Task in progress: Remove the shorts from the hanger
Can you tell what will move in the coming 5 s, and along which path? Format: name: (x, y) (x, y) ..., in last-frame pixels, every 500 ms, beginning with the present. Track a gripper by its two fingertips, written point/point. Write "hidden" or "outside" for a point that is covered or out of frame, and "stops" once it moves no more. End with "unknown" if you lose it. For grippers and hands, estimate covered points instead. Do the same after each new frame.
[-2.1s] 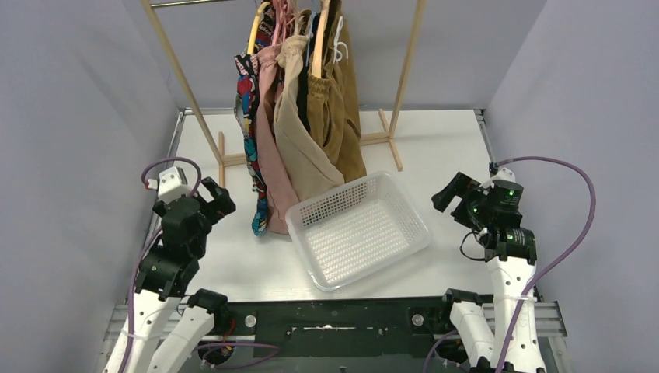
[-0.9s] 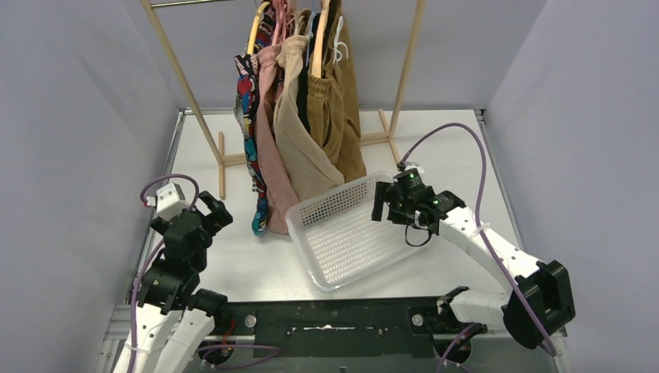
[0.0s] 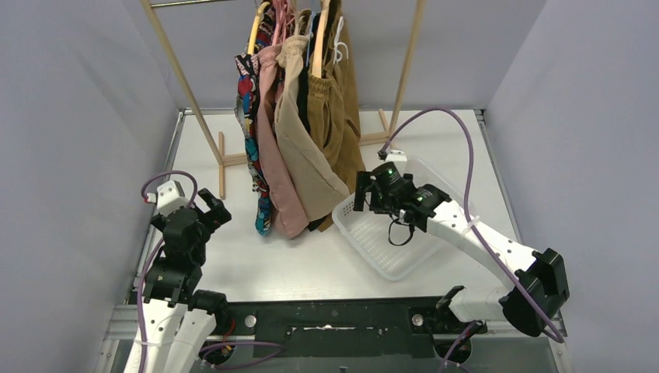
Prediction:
white plastic basket: (403, 217) (403, 217) (403, 217) (410, 214) (421, 208) (433, 200) (442, 194) (453, 191) (479, 186) (489, 183) (486, 183)
robot's right gripper: (359, 200)/(389, 202) (414, 211)/(442, 229) (453, 217)/(474, 241) (475, 163)/(500, 179) (428, 191)/(455, 204) (448, 170)/(475, 178) (428, 151)/(458, 154) (381, 197)/(411, 195) (429, 201)/(460, 202) (444, 187)/(475, 201) (489, 220)/(505, 249)

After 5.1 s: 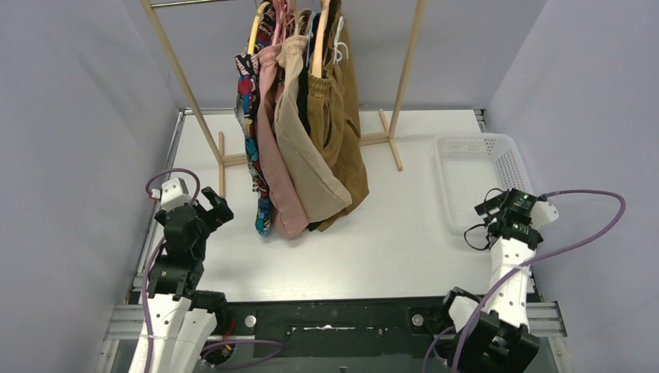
white plastic basket: (485, 183) (478, 165) (475, 156) stops
brown shorts: (338, 126) (338, 126) (338, 126) (338, 126) (338, 126) (340, 124) (345, 119) (350, 113) (353, 111) (357, 109) (361, 107)
peach plastic hanger: (322, 43) (322, 43) (322, 43) (322, 43) (322, 43) (326, 39) (334, 34) (342, 27) (348, 24) (356, 24) (364, 26)
robot's right gripper: (484, 214)/(501, 241) (464, 195)/(487, 215) (470, 179)/(497, 197) (369, 157)/(396, 156) (325, 116)/(354, 111) (305, 77)/(333, 74) (339, 71)/(350, 72) (348, 67)/(355, 67) (354, 58)/(362, 56) (362, 52)/(370, 51) (370, 51)/(378, 50)

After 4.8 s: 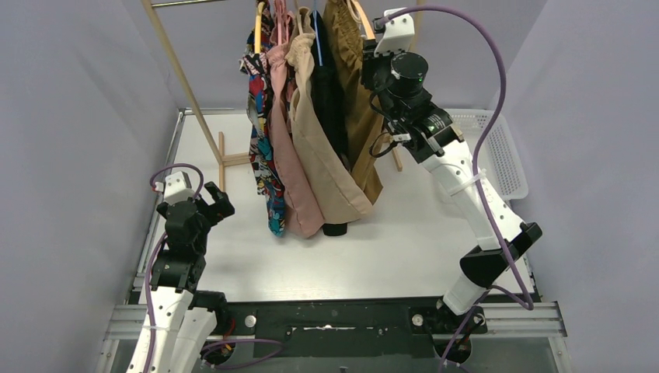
brown shorts: (360, 107) (363, 107) (370, 105) (372, 125) (381, 169) (392, 199) (409, 216) (421, 222) (396, 232) (357, 232) (350, 227)
peach plastic hanger: (362, 26) (368, 27) (375, 21) (381, 47) (396, 123) (396, 156) (416, 170) (432, 180) (395, 192) (355, 186) (359, 178)
robot's left gripper: (195, 205)/(224, 193) (195, 205)/(224, 193) (195, 205)/(224, 193) (195, 205)/(224, 194) (206, 206)/(234, 195) (293, 221)/(305, 225) (349, 213)/(365, 224) (306, 175)/(323, 175) (289, 171)/(306, 169) (246, 199)/(268, 194) (245, 196)/(268, 195)
robot's right gripper: (367, 53)/(376, 52) (373, 57)/(381, 55) (379, 43)/(387, 42) (390, 78)/(398, 77) (408, 148)/(415, 148) (415, 185)/(421, 183) (437, 201)/(444, 199) (471, 221)/(477, 217) (437, 230)/(442, 224) (396, 207)/(401, 203) (418, 205)/(422, 199)

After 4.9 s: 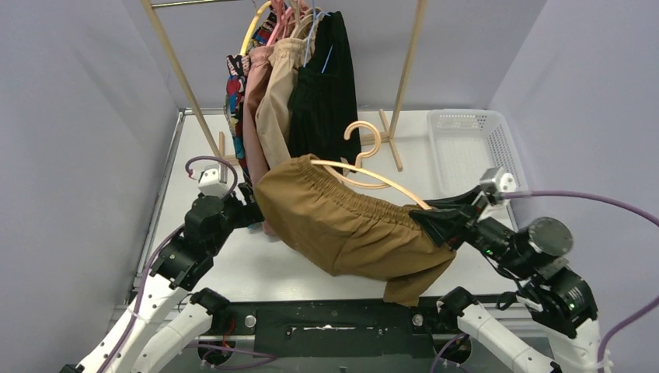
brown shorts: (350, 227) (351, 230) (349, 259) (348, 262) (349, 262) (348, 261) (344, 256) (339, 254) (336, 248) (336, 245) (330, 232)
peach plastic hanger: (364, 179) (343, 173) (316, 208) (313, 208) (315, 207) (313, 208) (309, 207) (307, 206) (306, 200) (305, 194) (303, 192)
robot's left gripper: (242, 200)/(265, 197) (216, 187)/(241, 182) (257, 187)/(277, 193) (292, 192)/(305, 196) (303, 190)/(308, 190) (303, 192)/(304, 192) (284, 191)/(285, 191) (280, 191)/(281, 191) (267, 187)/(268, 187) (266, 187)/(267, 187) (260, 181)/(260, 181)
robot's right gripper: (411, 207)/(415, 201) (389, 195)/(394, 189) (358, 218)/(361, 213) (352, 215)/(355, 209) (353, 214)/(356, 208) (354, 214)/(357, 209) (361, 213)/(374, 198) (362, 201)/(362, 201) (394, 184)/(394, 184) (379, 181)/(379, 181) (367, 145)/(367, 145)

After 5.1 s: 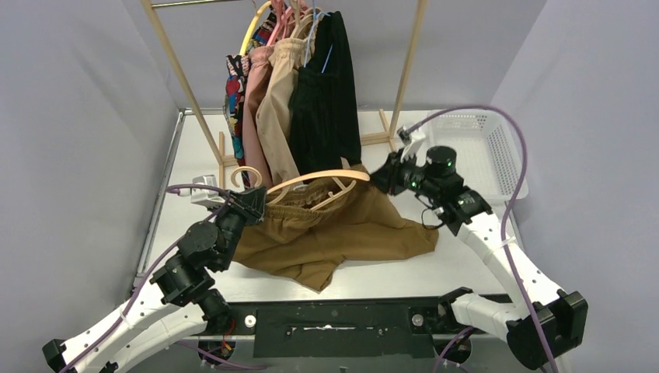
brown shorts: (328, 229) (327, 242) (326, 244) stops
peach plastic hanger: (303, 192) (313, 207) (323, 221) (329, 223) (334, 220) (344, 213) (364, 188) (399, 163) (414, 134) (399, 91) (382, 63)
robot's left gripper: (262, 185)/(263, 185) (276, 192)/(277, 192) (296, 201)/(297, 201) (299, 200)/(301, 201) (276, 207)/(295, 210) (262, 219)/(278, 216) (255, 215)/(270, 211) (251, 214)/(272, 211) (233, 198)/(261, 193) (200, 196)/(229, 185) (194, 198)/(223, 187)
robot's right gripper: (369, 176)/(370, 175) (382, 186)/(405, 178) (349, 228)/(361, 206) (350, 232)/(351, 228) (365, 233)/(367, 230) (380, 231)/(383, 227) (405, 218)/(409, 215) (438, 198)/(443, 196) (423, 170)/(428, 170) (414, 118)/(419, 118) (397, 92)/(402, 91)

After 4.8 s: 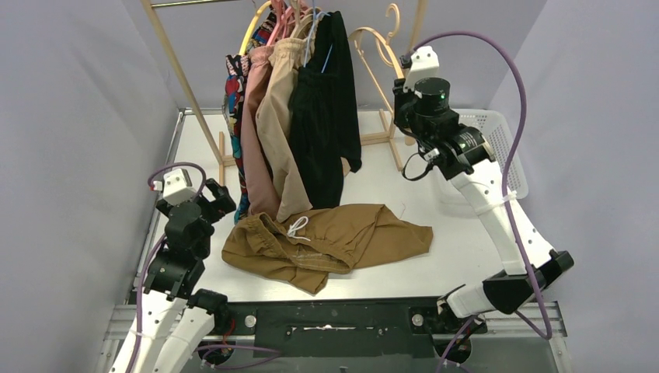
peach plastic hanger: (385, 71) (381, 49) (382, 33) (384, 31) (386, 30) (385, 26) (380, 26) (377, 29) (378, 33) (381, 37) (382, 37)
robot's right gripper: (400, 101)/(405, 100) (397, 81)/(403, 80) (395, 61)/(400, 60) (394, 66)/(400, 65) (402, 60)/(408, 59) (396, 55)/(401, 53) (394, 54)/(400, 52) (394, 57)/(400, 55) (391, 75)/(425, 67) (413, 120)/(451, 116) (389, 175)/(420, 166)

